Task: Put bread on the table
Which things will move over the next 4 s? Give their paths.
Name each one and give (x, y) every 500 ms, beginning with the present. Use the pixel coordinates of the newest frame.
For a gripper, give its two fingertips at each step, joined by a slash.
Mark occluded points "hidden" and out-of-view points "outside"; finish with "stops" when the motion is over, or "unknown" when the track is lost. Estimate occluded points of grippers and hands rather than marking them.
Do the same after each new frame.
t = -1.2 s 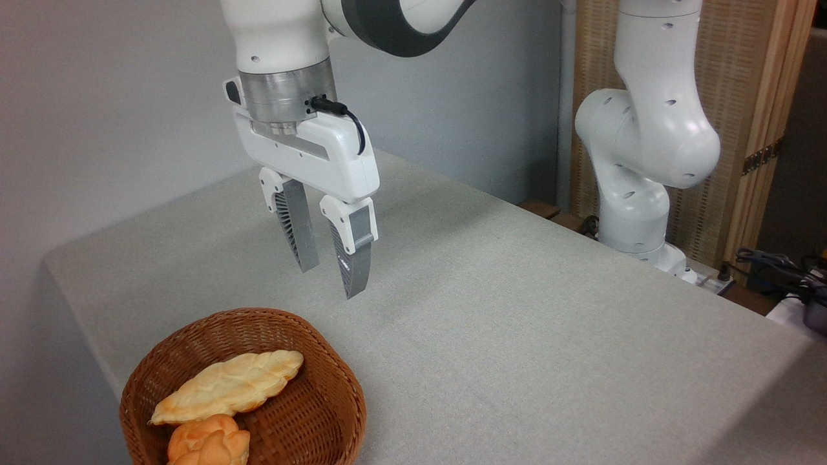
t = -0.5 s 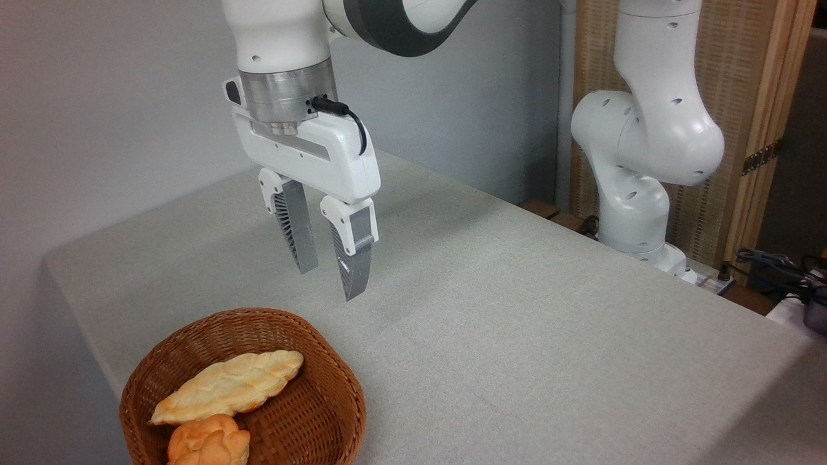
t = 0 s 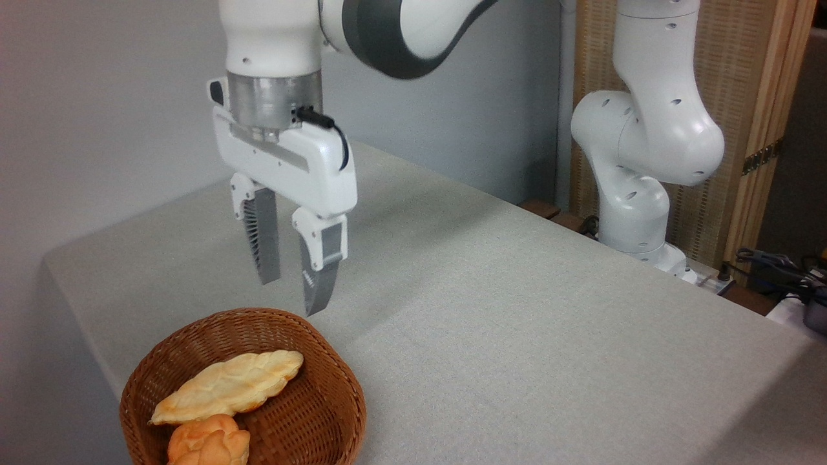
long pale braided bread: (227, 386) (227, 387) (227, 388) (227, 390) (229, 378) (236, 345) (243, 312) (285, 302) (335, 299)
robot gripper: (270, 282)/(317, 313) (238, 325)/(279, 360) (214, 361)/(249, 400) (219, 370)/(249, 408) (225, 362)/(250, 397) (233, 326)/(256, 357) (241, 291)/(261, 317) (284, 276)/(305, 299) (336, 267)/(359, 287)

